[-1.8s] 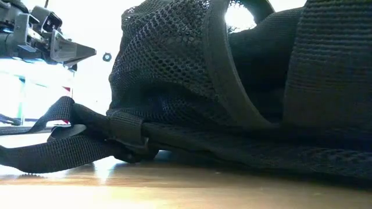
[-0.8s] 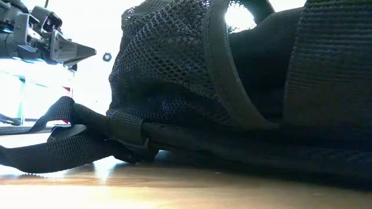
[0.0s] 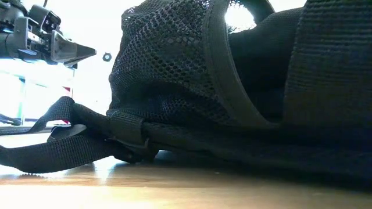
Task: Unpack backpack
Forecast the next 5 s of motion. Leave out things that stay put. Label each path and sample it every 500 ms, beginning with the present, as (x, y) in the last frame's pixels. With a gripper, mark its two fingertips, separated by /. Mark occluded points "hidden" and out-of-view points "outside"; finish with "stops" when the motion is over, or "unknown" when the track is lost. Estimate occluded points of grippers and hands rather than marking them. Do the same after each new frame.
black backpack: (247, 90) (247, 90) (244, 94) (257, 106) (264, 80) (225, 88) (186, 96) (214, 95) (241, 94) (243, 93) (244, 90)
robot's left gripper: (96, 51)/(96, 51) (96, 51)/(96, 51) (98, 52)/(98, 52) (99, 46)/(99, 46) (98, 45)/(98, 45) (84, 28)/(84, 28) outside (92, 8)/(92, 8) (139, 39)/(138, 39) (125, 78)/(125, 78) (115, 79)/(115, 79)
robot's right gripper: outside outside outside outside outside outside (132, 39)/(132, 39) (138, 62)/(138, 62) (228, 51)/(228, 51) (243, 37)/(243, 37) (239, 34)/(239, 34)

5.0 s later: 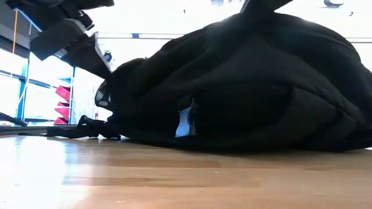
black backpack: (244, 90) (244, 88) (241, 89) (238, 85) (240, 87) (241, 92) (241, 95) (242, 96) (243, 91) (239, 81) (235, 83)
robot's left gripper: (115, 79)/(115, 79) (89, 75)/(89, 75) (78, 73)/(78, 73) (107, 45)/(105, 44) (128, 70)/(128, 70) (130, 27)/(130, 27) (121, 31)/(121, 31) (105, 1)/(105, 1) (100, 2)/(100, 2) outside outside
robot's right gripper: (239, 34)/(239, 34) (224, 27)/(224, 27) (207, 35)/(204, 35) outside outside/(137, 2) (130, 37)/(147, 35) (131, 23)/(146, 24) (116, 90)/(136, 79) (137, 66)/(138, 65) (134, 38)/(134, 38) outside

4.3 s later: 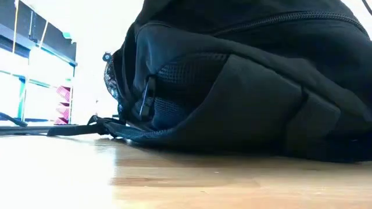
black backpack: (241, 80) (237, 82) (232, 84) (229, 88) (202, 104) (174, 107) (148, 106) (122, 105) (112, 107) (106, 106) (104, 106)
robot's left gripper: outside outside outside (290, 19)/(310, 0) (225, 98)/(225, 99) (55, 81)/(55, 81) (67, 78)/(67, 78) (36, 70)/(36, 70) (15, 85)/(15, 85) outside outside
robot's right gripper: (144, 24)/(144, 24) (111, 33)/(116, 34) outside outside outside outside/(349, 77) (296, 98)/(284, 97) (276, 95)/(277, 91) (289, 96)/(286, 92) (246, 107)/(244, 103) (224, 114)/(225, 112)

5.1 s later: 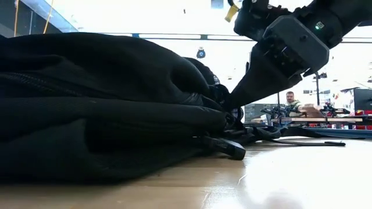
black backpack: (103, 106) (108, 99) (113, 92) (113, 93) (116, 93) (120, 94) (122, 94) (123, 92) (120, 91) (123, 92) (125, 94)
robot's left gripper: (3, 87)/(3, 88) (48, 87)/(48, 87) (86, 10)/(73, 8) outside (187, 9)/(187, 8) (205, 58)/(209, 62) (198, 99)/(201, 104) (160, 107)/(162, 110) (146, 93)/(146, 96) (205, 35)/(204, 33) (231, 61)/(209, 70)
robot's right gripper: (222, 115)/(223, 114) (232, 148)/(232, 147) (262, 121)/(262, 121) (250, 120)/(250, 118) (237, 138)/(239, 134) (263, 132)/(263, 131) (273, 133)/(273, 133) (283, 118)/(283, 118) (285, 90)/(285, 90) (287, 93)/(287, 93) (290, 95)/(290, 95)

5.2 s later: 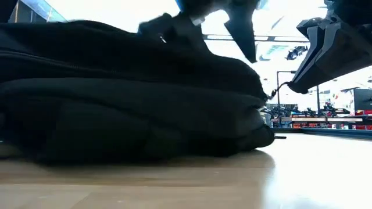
black backpack: (127, 97) (145, 100) (150, 98) (153, 94) (156, 92) (157, 93) (159, 94) (154, 89) (157, 82) (174, 87) (184, 89)
robot's left gripper: (254, 65)/(226, 83) (270, 87)/(265, 93) (255, 79)/(255, 79) (208, 72)/(208, 72) (232, 29)/(233, 24) (250, 85)/(265, 73) (271, 77)/(271, 77) (251, 57)/(251, 57) (241, 16)/(241, 16) outside outside
robot's right gripper: (292, 97)/(292, 97) (292, 97)/(292, 97) (278, 70)/(277, 70) (285, 52)/(285, 52) (283, 56)/(283, 56) (287, 59)/(287, 59) (267, 55)/(267, 55) (251, 28)/(251, 28) (166, 7)/(166, 7) (131, 25)/(133, 26) outside

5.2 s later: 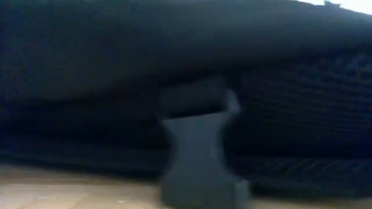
black backpack: (186, 90) (186, 102) (186, 102) (186, 102) (186, 102) (186, 102) (186, 102) (185, 102) (177, 102) (149, 103) (131, 102)
light blue box: hidden hidden hidden hidden hidden hidden hidden hidden hidden (239, 83) (206, 73)
robot's left gripper: outside outside (116, 34)/(116, 34) (141, 56)/(141, 56) (123, 42)/(122, 45) (89, 35)/(80, 33) (54, 19)/(11, 4) (142, 91)/(134, 98) (160, 95)/(161, 101) (159, 76)/(160, 81) (165, 65)/(168, 69)
robot's right gripper: (278, 5)/(264, 4) (230, 55)/(214, 74) (262, 79)/(239, 111) (271, 100)/(254, 134) (259, 99)/(249, 136) (254, 99)/(247, 135) (250, 98)/(244, 134) (261, 94)/(252, 135) (263, 70)/(252, 126) (195, 89)/(204, 138) (169, 75)/(180, 116)

